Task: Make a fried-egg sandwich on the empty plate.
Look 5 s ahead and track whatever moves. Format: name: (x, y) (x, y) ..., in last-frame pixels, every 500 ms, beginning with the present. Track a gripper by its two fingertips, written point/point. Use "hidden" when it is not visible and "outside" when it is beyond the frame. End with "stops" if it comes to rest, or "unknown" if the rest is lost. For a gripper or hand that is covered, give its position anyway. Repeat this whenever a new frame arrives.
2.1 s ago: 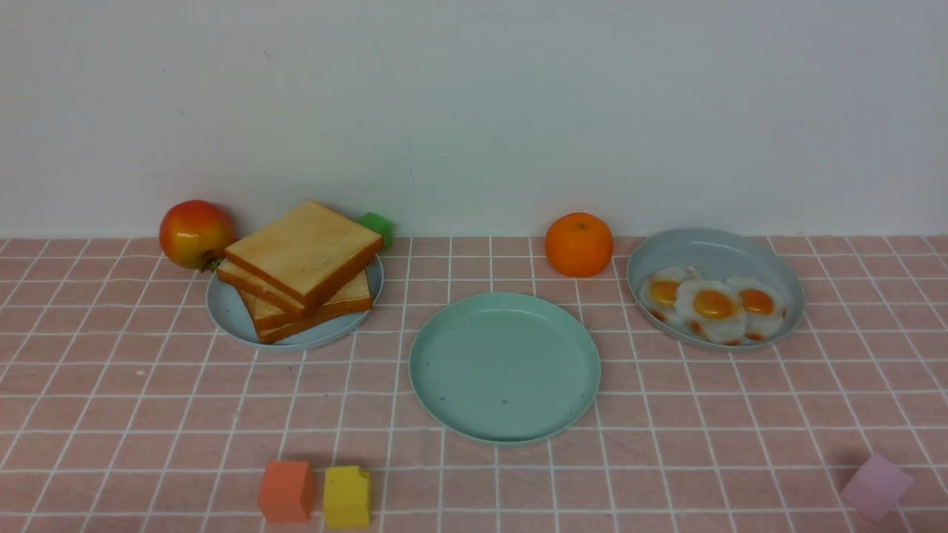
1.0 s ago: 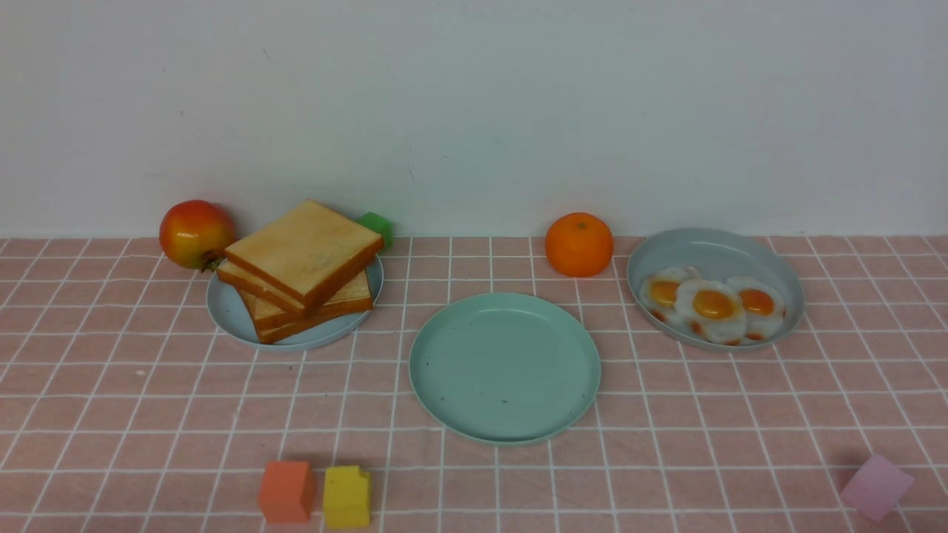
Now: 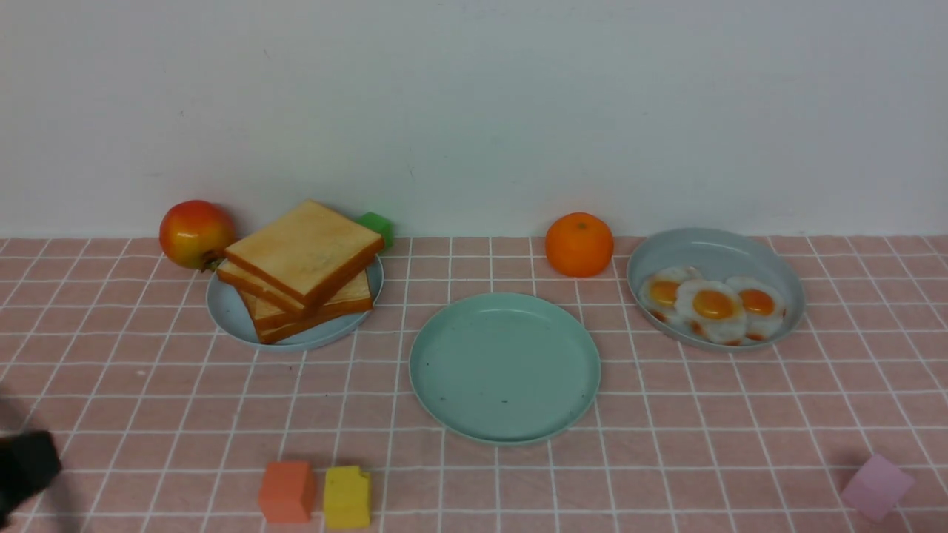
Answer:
slice of toast: (304, 253) (304, 253) (304, 253) (303, 255) (300, 258) (299, 256) (307, 240) (357, 219) (486, 327) (501, 355) (502, 366)
robot's left gripper: (41, 452)/(41, 452) (233, 312)/(233, 312) (323, 263)/(323, 263) (317, 254)/(348, 268) (310, 270)/(340, 287) (315, 275)/(327, 282) (320, 252)/(320, 253) (404, 237)/(404, 237) (499, 344)/(500, 344) (513, 369)/(514, 371) (493, 331)/(531, 363)

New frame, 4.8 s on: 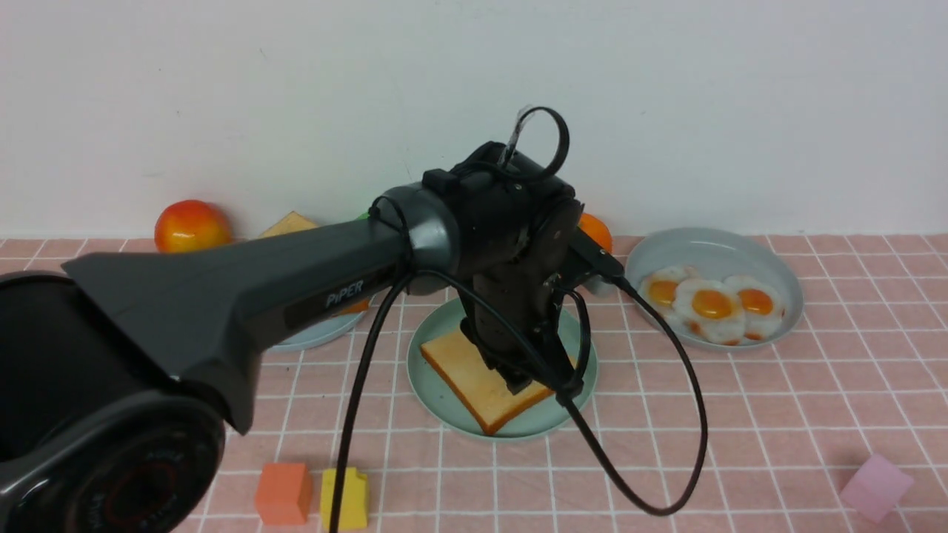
fried egg: (711, 309) (711, 309) (711, 309) (711, 309) (711, 309) (711, 309) (711, 309) (713, 309) (715, 309) (718, 306) (728, 287)
robot's left gripper: (502, 366)/(520, 386) (497, 187)/(503, 190) (242, 303)/(242, 303) (243, 407)/(244, 407) (239, 401)/(240, 401) (239, 403)/(239, 404) (237, 402)/(238, 402) stops
robot's right gripper: outside outside outside outside outside (801, 304)/(807, 303) (685, 296)/(727, 277) (674, 310)/(728, 283) (680, 332)/(731, 301) (697, 325)/(729, 303) (728, 277)/(738, 270)

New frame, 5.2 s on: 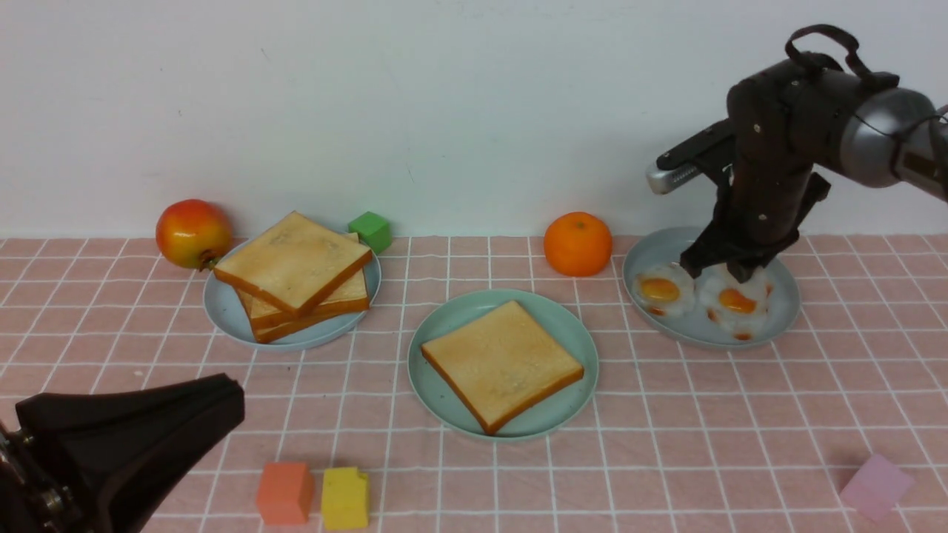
fried egg: (733, 277) (582, 324) hidden hidden hidden (493, 367) stops
robot's left gripper: (233, 398)/(238, 402) (232, 407)/(238, 413) (232, 407)/(239, 414) (231, 407)/(240, 415) (231, 407)/(240, 416) (230, 406)/(241, 417) (267, 404)/(267, 404) (297, 329)/(297, 329) (325, 270)/(329, 271) (305, 247)/(346, 267) (309, 268)/(341, 284)
robot's right gripper: (735, 271)/(745, 264) (578, 316)/(587, 306) (499, 328)/(506, 317) (506, 338)/(512, 327) (502, 354)/(519, 324) (476, 378)/(522, 321) (645, 293)/(661, 281) (942, 414)/(943, 413) outside outside outside

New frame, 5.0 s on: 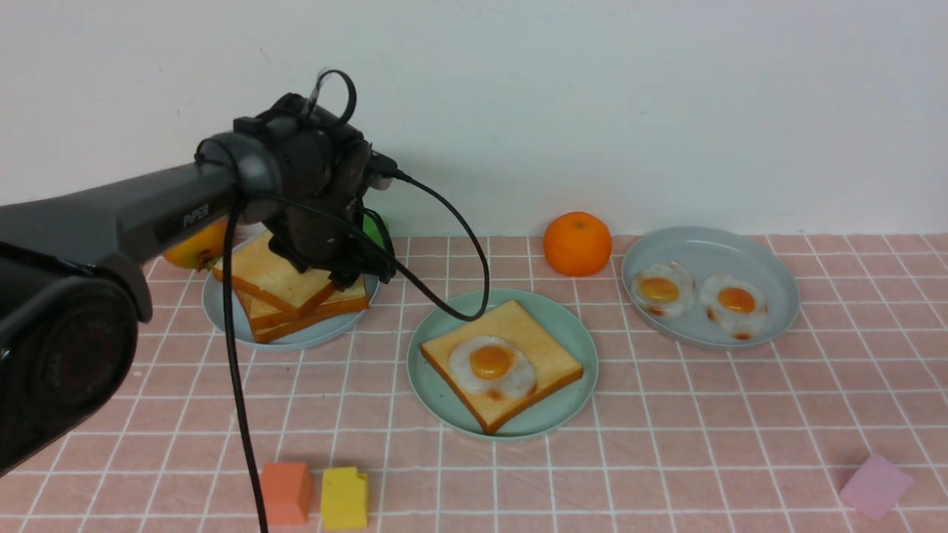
slice of toast: (289, 266) (278, 242) (322, 247) (415, 295) (497, 337) (499, 340) stops
robot's left gripper: (308, 267)/(342, 283) (317, 266)/(329, 272) (407, 238)/(414, 243) (526, 320)/(531, 328) (529, 347)/(533, 354) (529, 358)/(533, 365) (524, 350)/(540, 376) (543, 307)/(559, 324) (425, 254)/(425, 254) (243, 426)/(243, 426) (245, 447)/(245, 447)

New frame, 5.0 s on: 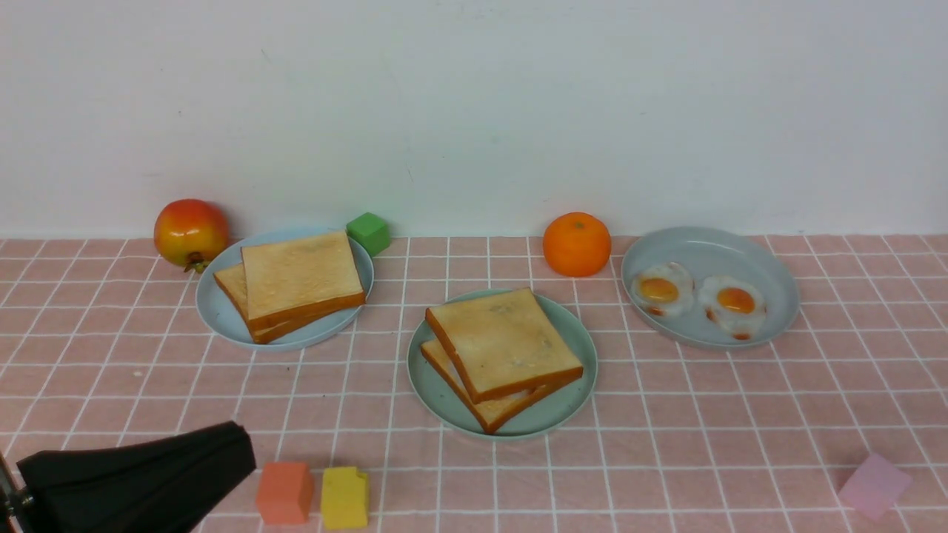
robot's left gripper: (245, 448)/(245, 448) (246, 450)/(246, 451) (246, 450)/(247, 451) (249, 451)/(251, 453) (249, 450)/(252, 454) (248, 449)/(253, 454) outside outside stops

